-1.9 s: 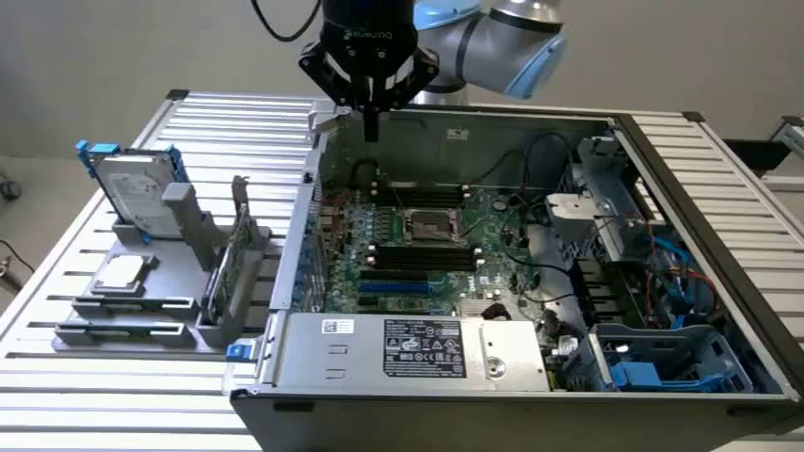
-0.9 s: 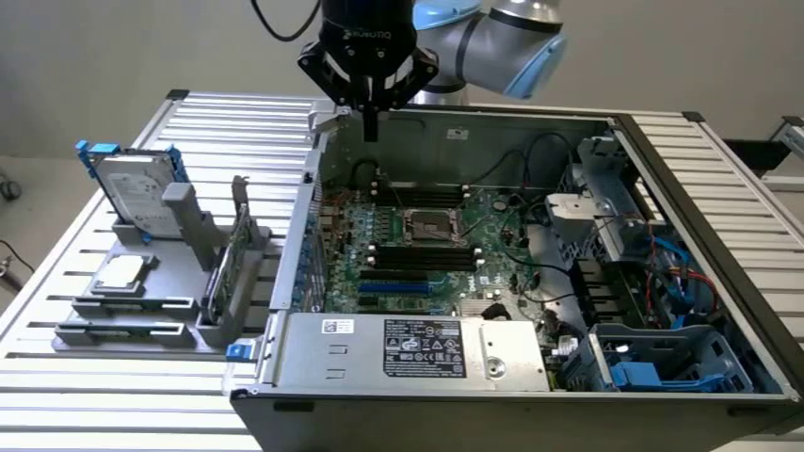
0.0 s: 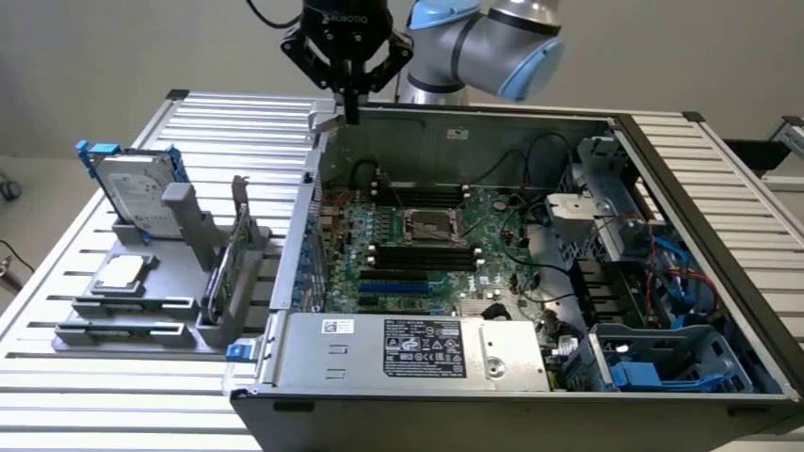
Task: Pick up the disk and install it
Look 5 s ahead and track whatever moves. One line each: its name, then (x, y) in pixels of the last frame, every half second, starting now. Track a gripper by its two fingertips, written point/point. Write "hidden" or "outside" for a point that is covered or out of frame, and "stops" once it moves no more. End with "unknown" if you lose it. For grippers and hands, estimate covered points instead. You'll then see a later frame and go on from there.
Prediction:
gripper: (358, 127)/(358, 127) (339, 122)/(338, 122) (319, 118)/(319, 118) (300, 115)/(300, 115) (282, 113)/(281, 113) (263, 110)/(262, 110) (244, 108)/(243, 108) (224, 106)/(224, 106) (205, 104)/(204, 104) (185, 103)/(184, 103) (165, 102)/(165, 102)

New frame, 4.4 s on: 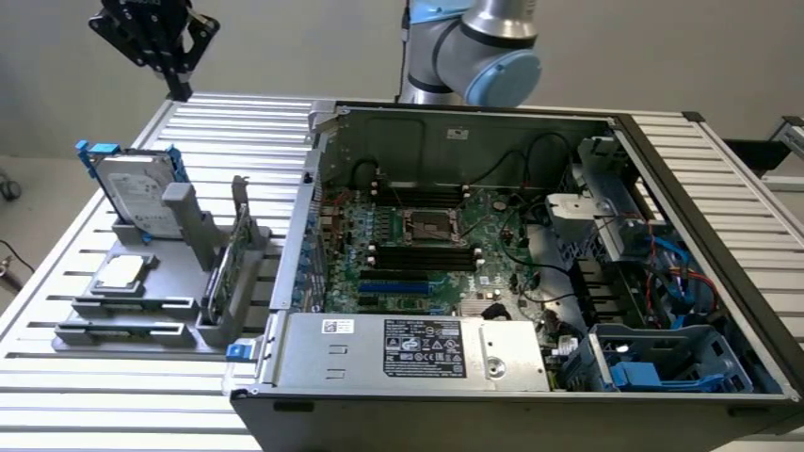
gripper: (189, 103)/(188, 103) (169, 102)/(169, 102) (149, 101)/(148, 101) (128, 99)/(127, 99) (109, 97)/(109, 97) (94, 100)/(93, 100) (89, 104)/(88, 104) (94, 106)/(93, 106) (97, 107)/(96, 107) (93, 110)/(92, 110) (92, 114)/(92, 114)

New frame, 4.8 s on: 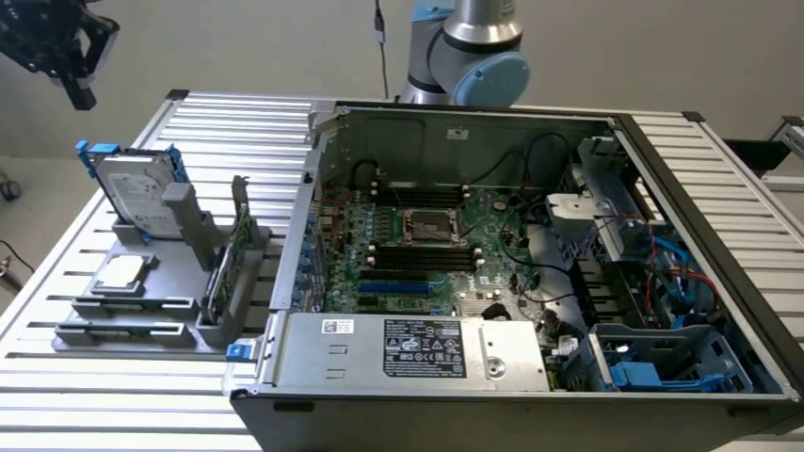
gripper: (91, 113)/(91, 113) (95, 116)/(95, 116) (101, 120)/(101, 120) (102, 122)/(102, 122) (102, 122)/(102, 122) (102, 122)/(102, 122) (103, 121)/(102, 121) (108, 116)/(108, 116) (112, 111)/(111, 111) stops

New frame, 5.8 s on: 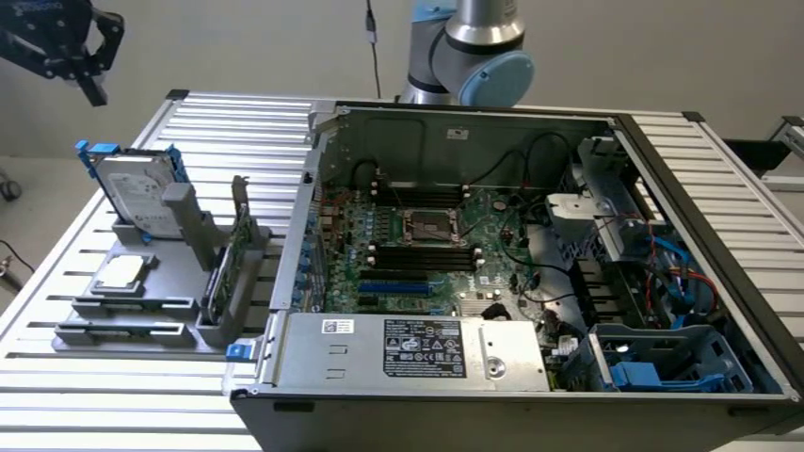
gripper: (104, 107)/(104, 107) (102, 108)/(102, 109) (100, 110)/(99, 110) (98, 111)/(98, 111) (97, 112)/(96, 112) (96, 112)/(95, 113) (94, 113)/(94, 113) stops

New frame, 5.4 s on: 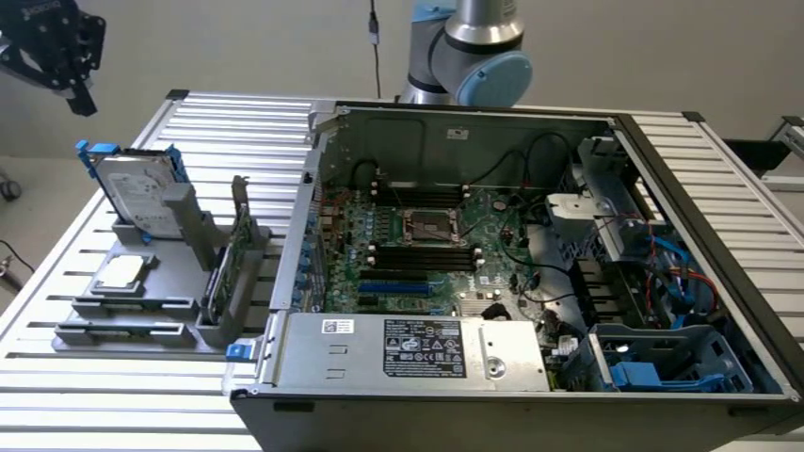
gripper: (90, 119)/(90, 119) (91, 120)/(90, 120) (92, 121)/(91, 121) (94, 123)/(94, 124) (96, 125)/(96, 126) (97, 126)/(96, 127) (99, 123)/(93, 132) (102, 120)/(90, 138) (105, 126)/(91, 146) (107, 133)/(94, 154) (110, 140)/(97, 161)

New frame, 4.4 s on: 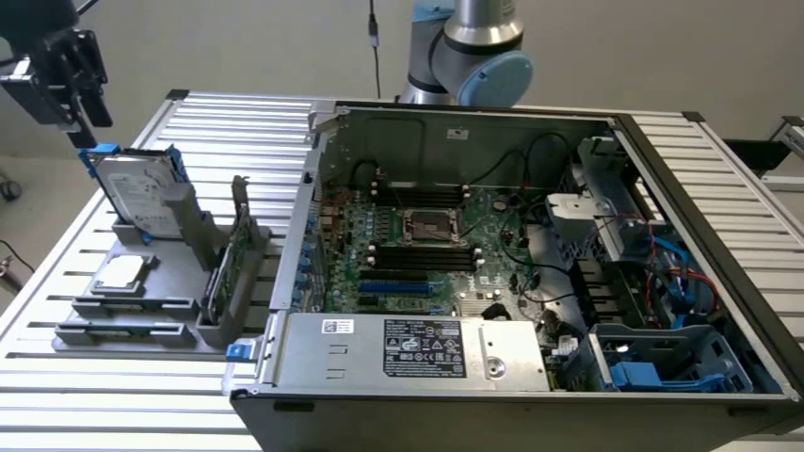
gripper: (107, 132)/(93, 152) (110, 139)/(96, 160) (114, 142)/(101, 164) (116, 145)/(104, 168) (118, 146)/(106, 169) (119, 148)/(107, 171) (120, 149)/(107, 173) (119, 151)/(106, 175) (120, 155)/(108, 179) (123, 160)/(111, 184) (124, 164)/(113, 187)

